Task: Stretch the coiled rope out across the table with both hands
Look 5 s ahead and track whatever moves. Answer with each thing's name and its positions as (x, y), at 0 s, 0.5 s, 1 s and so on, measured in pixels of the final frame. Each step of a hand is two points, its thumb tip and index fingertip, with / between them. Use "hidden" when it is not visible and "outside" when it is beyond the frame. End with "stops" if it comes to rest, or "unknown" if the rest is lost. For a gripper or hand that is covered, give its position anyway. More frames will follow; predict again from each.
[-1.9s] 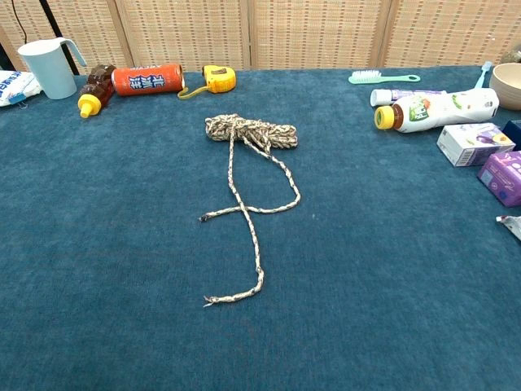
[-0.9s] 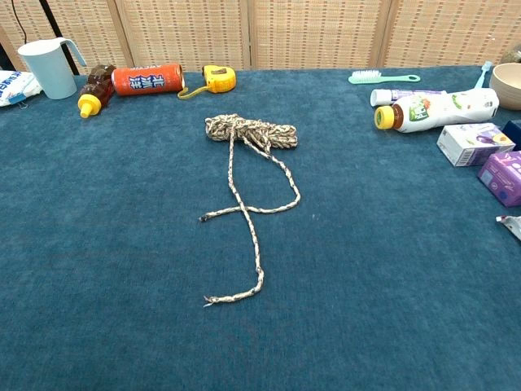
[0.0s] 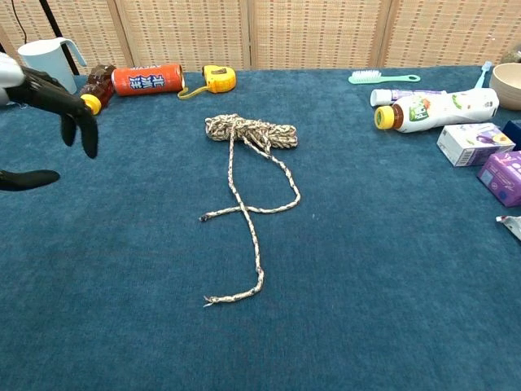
coiled beige braided rope: (251, 169) (251, 169) (251, 169) (251, 169) (251, 169) (251, 169) (250, 169) (249, 169) (247, 168) (244, 166) (239, 161)
left robot hand: (58, 176)/(92, 156) (159, 218)/(194, 204) (203, 238)/(232, 226) (234, 259)/(261, 248) (243, 273)/(269, 261) (246, 272)/(266, 264) (250, 271)/(260, 266) (250, 268)/(256, 264) (236, 254)/(243, 250) (215, 242)/(222, 240) (177, 219)/(185, 217)

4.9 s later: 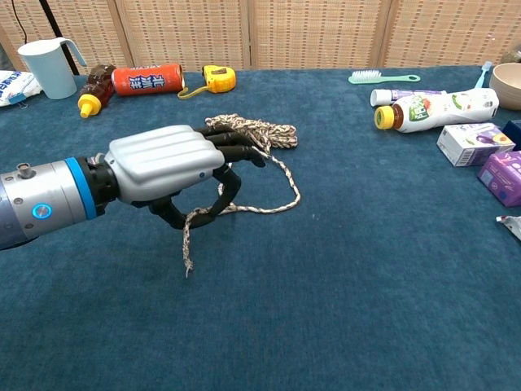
coiled beige braided rope: (240, 162) (232, 157) (222, 153) (213, 146) (211, 142) (212, 139) (214, 137) stops
left robot hand: (186, 224)/(195, 222) (139, 200)/(147, 198) (90, 181)/(98, 180) (41, 153)/(51, 151) (29, 130)/(40, 129) (37, 112)/(47, 111) (46, 97)/(55, 95) (48, 91)/(57, 89) (46, 89)/(56, 88) (45, 89)/(55, 87) (41, 87)/(50, 86)
right robot hand: outside outside outside outside (428, 130)/(406, 120) (375, 146)/(368, 138) (320, 164)/(327, 158) (309, 174)/(305, 166) (304, 183)/(282, 169) (299, 196)/(278, 183) (298, 202)/(284, 192)

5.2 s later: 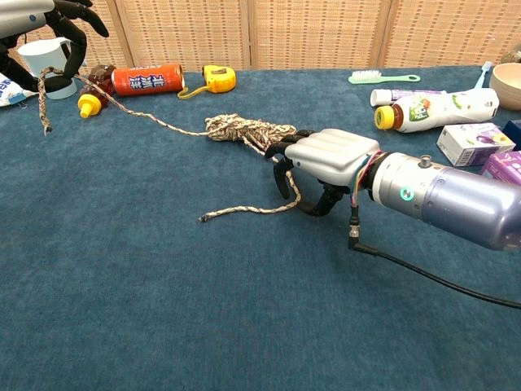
coiled beige braided rope: (213, 134) (212, 134) (212, 134) (213, 133) (213, 130) (226, 129) (245, 126) (252, 135) (256, 150) (257, 154) (257, 156)
left robot hand: (38, 87)/(47, 86) (36, 86)/(45, 84) (34, 85)/(43, 83) (27, 85)/(36, 82) (14, 86)/(24, 84) outside outside outside outside outside outside
right robot hand: (298, 204)/(287, 196) (299, 209)/(290, 203) (299, 211)/(293, 206) (306, 209)/(301, 204) (318, 195)/(313, 190) (377, 148)/(371, 142) (436, 114)/(431, 108) (476, 104)/(465, 85) (482, 123)/(441, 55) outside outside

